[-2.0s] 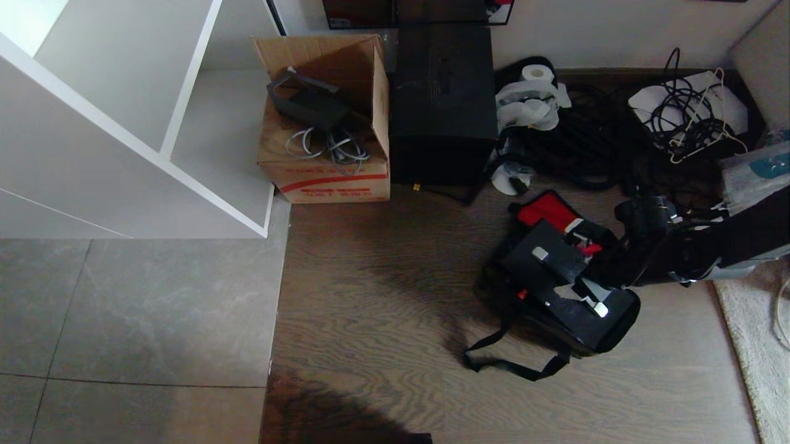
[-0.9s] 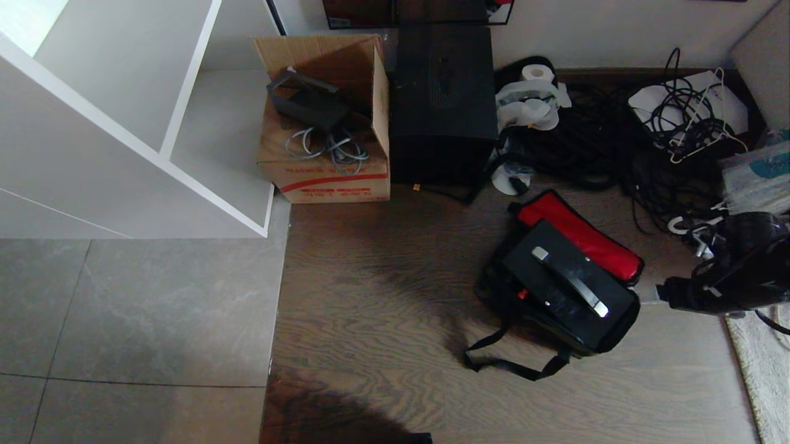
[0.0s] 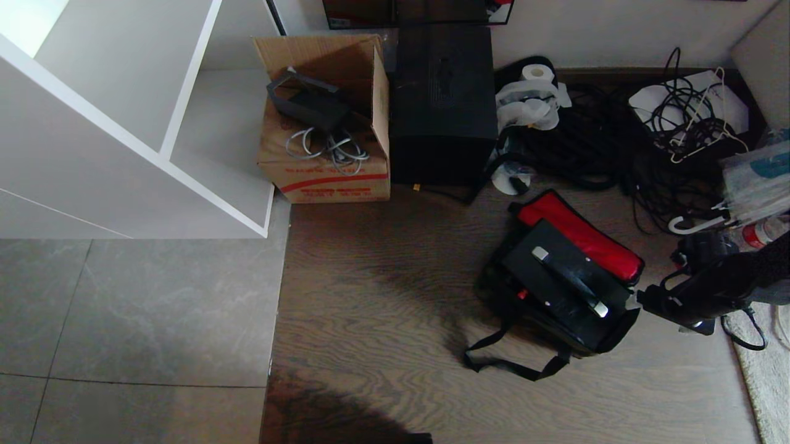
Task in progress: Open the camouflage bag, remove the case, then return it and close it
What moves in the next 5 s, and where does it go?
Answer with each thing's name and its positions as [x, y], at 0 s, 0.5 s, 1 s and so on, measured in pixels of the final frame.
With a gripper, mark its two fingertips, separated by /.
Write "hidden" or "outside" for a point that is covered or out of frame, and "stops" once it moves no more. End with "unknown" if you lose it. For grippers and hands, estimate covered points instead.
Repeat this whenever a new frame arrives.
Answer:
camouflage bag with red lining: [559, 279] [559, 279] [559, 279] [562, 279] [567, 280] [573, 275] [578, 281] stops
black case with handle: [565, 285] [565, 285] [565, 285] [568, 286] [573, 287] [573, 282] [579, 287] stops
robot's right gripper: [632, 297]/[685, 317] [634, 303]/[688, 323] [635, 307]/[678, 322] [652, 311]/[655, 312] [655, 306]/[656, 307] [668, 291]/[670, 291] [669, 300]/[670, 300] [656, 294]/[681, 295] [637, 278]/[678, 283] [665, 281]/[697, 284] [689, 316]/[690, 316]

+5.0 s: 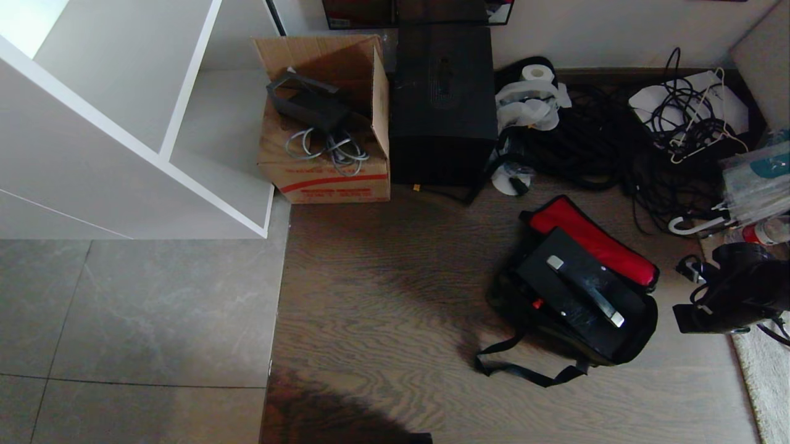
camouflage bag with red lining: [573, 285] [568, 282] [556, 272] [537, 257] [536, 255] [536, 255] [536, 255] [536, 255] [536, 255] [537, 256] [544, 256]
black case with handle: [580, 294] [576, 290] [563, 278] [542, 257] [541, 255] [541, 255] [541, 255] [541, 255] [541, 255] [542, 257] [550, 258]
robot's right gripper: [689, 316]/[690, 316] [665, 310]/[666, 310] [634, 288]/[634, 288] [603, 231]/[604, 231] [624, 249]/[625, 249] [609, 258]/[610, 258] [527, 225]/[527, 226] [487, 228]/[487, 228] [470, 239]/[470, 239] [472, 252]/[472, 252] [499, 268]/[500, 268]

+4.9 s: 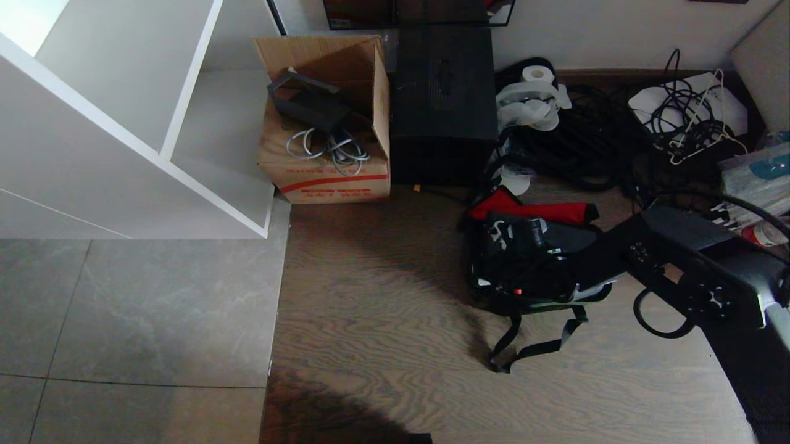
camouflage bag with red lining: [538, 257] [559, 256] [580, 256] [589, 255] [589, 255] [611, 254] [621, 253] stops
black case with handle: [543, 258] [567, 259] [591, 260] [601, 260] [601, 260] [628, 260] [641, 260] stops
robot's right gripper: [484, 264]/[485, 264] [552, 283]/[553, 282] [541, 276]/[541, 276] [517, 259]/[528, 256] [510, 258]/[536, 248] [545, 273]/[576, 257] [543, 272]/[578, 256] [531, 263]/[566, 247] [534, 268]/[569, 250] [536, 262]/[570, 242] [538, 268]/[570, 246]

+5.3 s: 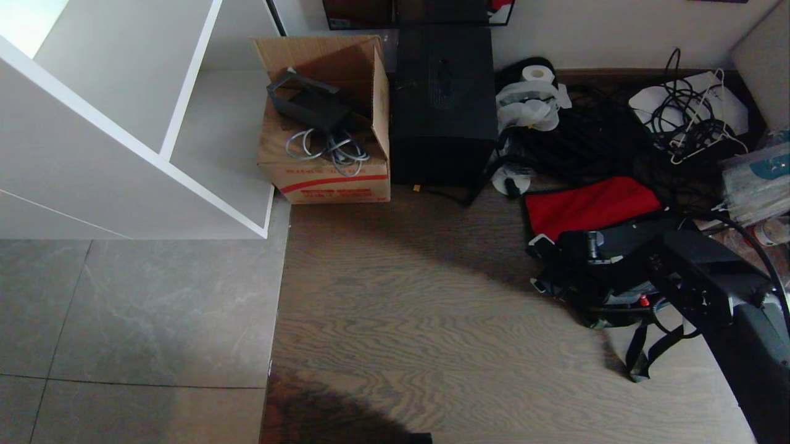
robot's right gripper: [538, 273]/[569, 250] [540, 270]/[561, 254] [548, 262]/[549, 262] [549, 268]/[550, 267] [551, 264]/[551, 263] [550, 274]/[551, 274] [545, 272]/[546, 271] [542, 269]/[559, 256] [541, 271]/[566, 252] [539, 274]/[567, 253] [542, 270]/[561, 257]

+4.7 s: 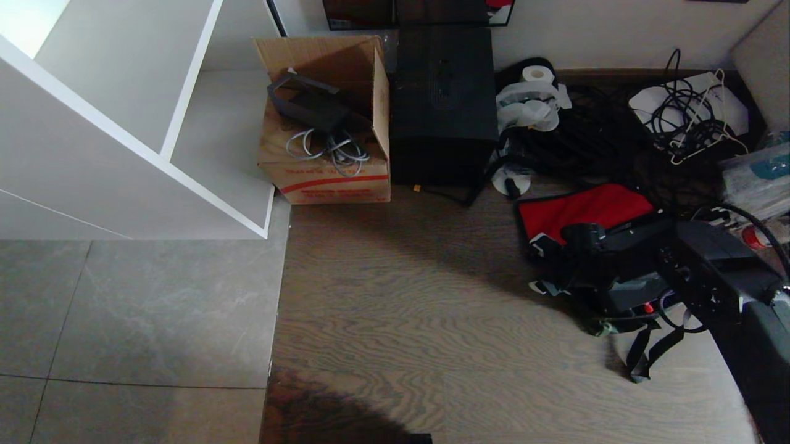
robot's right gripper: [539, 276]/[566, 255] [544, 269]/[558, 258] [551, 255]/[552, 255] [559, 247]/[560, 246] [562, 247]/[562, 246] [552, 257]/[561, 249] [549, 266]/[571, 246] [547, 275]/[573, 252] [550, 275]/[573, 256] [560, 266]/[561, 265] [566, 254]/[566, 254]

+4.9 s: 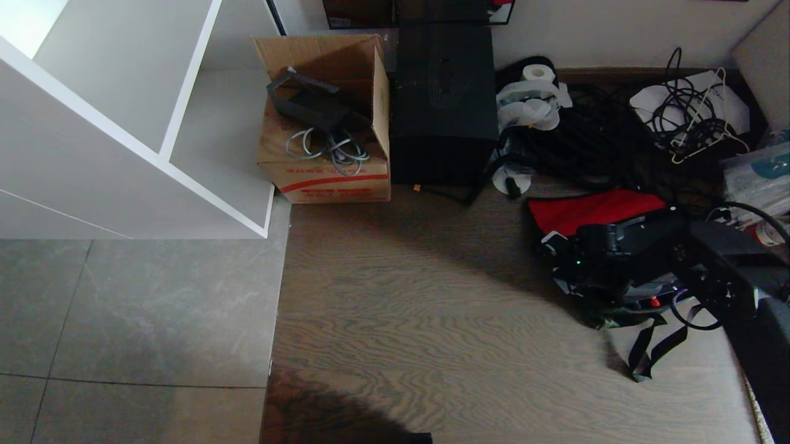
camouflage bag with red lining: [627, 259] [632, 256] [636, 255] [601, 267] [570, 276] [559, 277] stops
black case with handle: [649, 263] [651, 258] [651, 254] [615, 268] [584, 279] [573, 282] stops
robot's right gripper: [563, 259]/[563, 259] [573, 236]/[574, 235] [575, 236]/[576, 235] [540, 264]/[540, 264] [515, 287]/[516, 286] [507, 300]/[523, 288] [531, 281]/[556, 264] [605, 241]/[607, 240] [653, 229]/[653, 229] [653, 248]/[654, 248] [635, 265]/[636, 265]

